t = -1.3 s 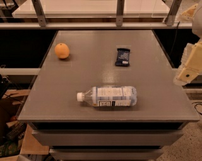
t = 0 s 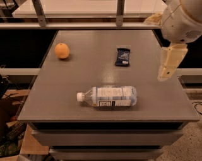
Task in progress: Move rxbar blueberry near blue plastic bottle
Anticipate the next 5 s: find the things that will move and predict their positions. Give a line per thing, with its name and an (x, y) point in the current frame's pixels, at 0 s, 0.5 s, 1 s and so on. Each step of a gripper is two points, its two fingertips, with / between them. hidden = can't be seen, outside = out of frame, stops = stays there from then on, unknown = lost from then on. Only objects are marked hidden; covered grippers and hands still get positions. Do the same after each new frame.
robot gripper: (144, 23)/(161, 80) (132, 28)/(157, 78) (128, 30)/(155, 77) (121, 29)/(156, 71) (111, 30)/(153, 61) (105, 36)/(148, 55) (103, 41)/(145, 53) (103, 46)/(142, 57) (107, 53)/(139, 61) (113, 54)/(136, 59) (117, 55)/(133, 58)

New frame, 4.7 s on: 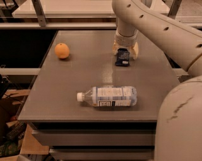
dark blue rxbar blueberry bar: (123, 57) (124, 58) (122, 60) (120, 62) (118, 64) (113, 64) (101, 68) (90, 73) (81, 77) (78, 80) (74, 82)
robot gripper: (115, 54)/(135, 59) (117, 55)/(132, 58) (117, 55)/(130, 59) (114, 56)/(129, 60) (112, 57)/(127, 62) (107, 57)/(122, 63) (95, 61)/(110, 65) (83, 67)/(99, 70) (74, 72)/(90, 74) (63, 71)/(92, 74) (52, 70)/(95, 73)

